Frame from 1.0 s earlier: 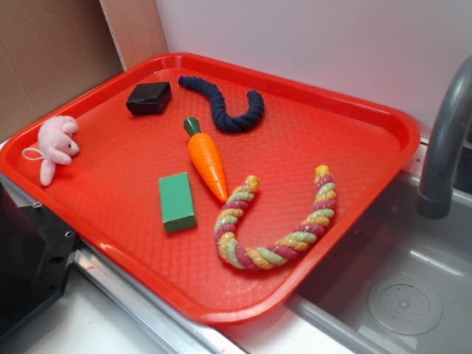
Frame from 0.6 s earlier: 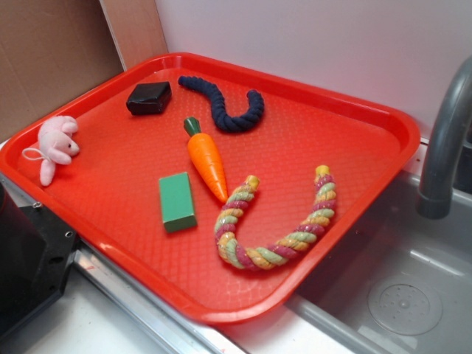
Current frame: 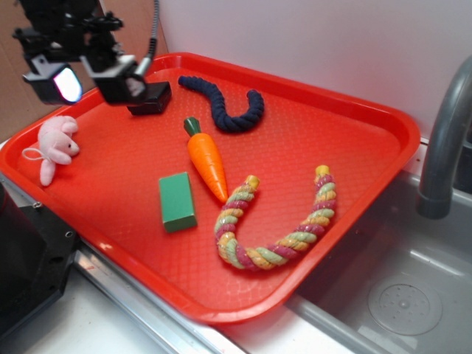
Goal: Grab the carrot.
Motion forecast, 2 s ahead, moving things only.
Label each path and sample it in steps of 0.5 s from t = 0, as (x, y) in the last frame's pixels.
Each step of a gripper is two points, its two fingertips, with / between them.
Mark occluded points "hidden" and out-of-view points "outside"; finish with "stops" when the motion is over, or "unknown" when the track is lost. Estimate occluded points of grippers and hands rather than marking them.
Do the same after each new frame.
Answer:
orange toy carrot: (206, 159) (205, 160) (199, 162) (193, 163) (164, 145)
green block: (177, 202) (176, 202) (174, 204) (171, 205) (158, 207)
robot's right gripper: (81, 98)/(132, 97) (156, 143)/(209, 144) (183, 172)/(236, 173) (189, 175)/(229, 175) (167, 147)/(203, 151)

